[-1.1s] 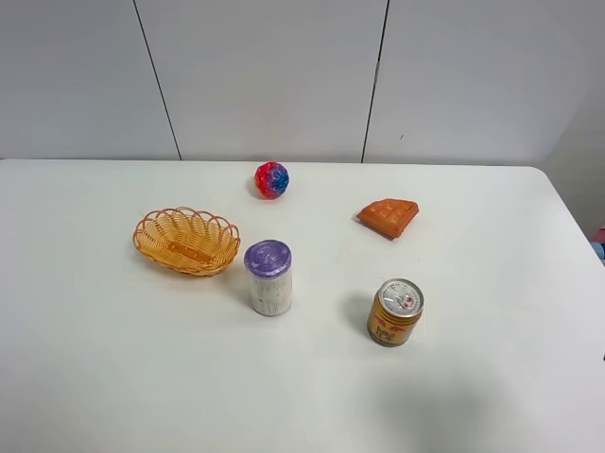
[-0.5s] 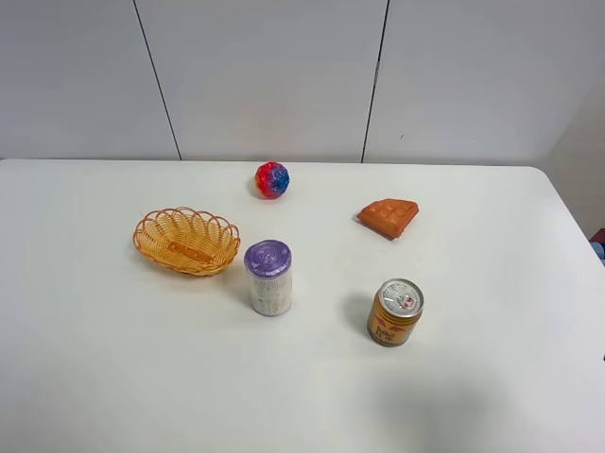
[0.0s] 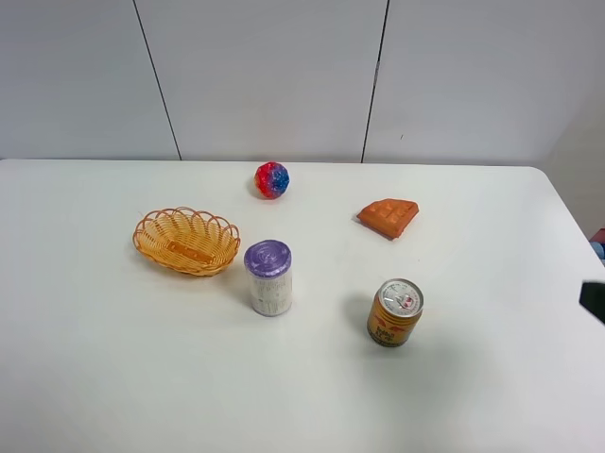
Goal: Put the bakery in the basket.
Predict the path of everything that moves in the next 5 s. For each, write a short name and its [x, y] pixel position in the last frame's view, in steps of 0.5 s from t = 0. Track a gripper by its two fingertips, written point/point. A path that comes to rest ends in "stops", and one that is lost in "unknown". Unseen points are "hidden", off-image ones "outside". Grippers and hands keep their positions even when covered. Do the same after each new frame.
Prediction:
orange-brown waffle wedge: [389, 217] [389, 217] [389, 217] [385, 211] [376, 196] [236, 118] [201, 167] [186, 228] [191, 245] stops
black robot gripper: outside outside outside [376, 225]/[370, 201] [371, 212]/[366, 188] [236, 143]/[230, 111] [197, 188]/[190, 157] [176, 243]/[167, 213] [171, 240]/[159, 207] outside outside

